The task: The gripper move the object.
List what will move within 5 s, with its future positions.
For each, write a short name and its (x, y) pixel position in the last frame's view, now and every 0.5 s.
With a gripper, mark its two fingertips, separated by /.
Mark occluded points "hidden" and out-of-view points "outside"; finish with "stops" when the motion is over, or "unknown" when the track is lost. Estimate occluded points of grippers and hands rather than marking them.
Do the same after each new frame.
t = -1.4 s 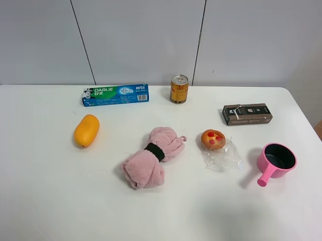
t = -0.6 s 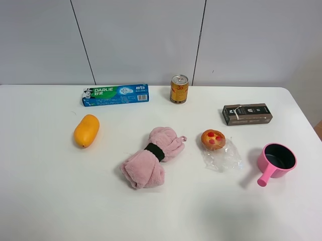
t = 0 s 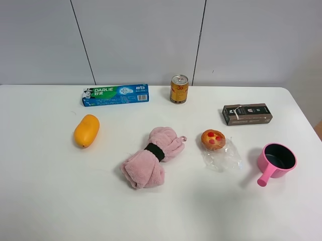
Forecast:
gold drink can: (179, 89) (179, 89) (179, 89) (179, 89) (179, 89) (179, 89) (179, 89) (179, 89) (176, 87) (174, 77) (144, 80)
black robot gripper: outside outside (191, 89)/(194, 86) (185, 90)/(190, 87) (179, 88)/(188, 85) (174, 89)/(187, 85) (168, 94)/(187, 88) (164, 90)/(185, 85) (166, 86)/(182, 82) (163, 76)/(179, 71) (130, 80)/(148, 72)

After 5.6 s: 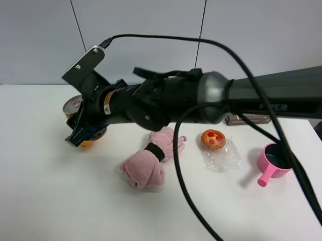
gold drink can: (85, 118) (71, 143) (63, 160) (59, 164) (61, 165) (64, 166) (67, 167) stops
black robot gripper: (68, 123)/(86, 108) (57, 148)/(73, 133) (52, 166)/(66, 149) (47, 172)/(62, 152) (43, 169)/(61, 147) (39, 165)/(60, 142) (35, 161)/(59, 137) (100, 124)/(115, 108) (164, 87)/(172, 79) (201, 67)/(203, 63) outside

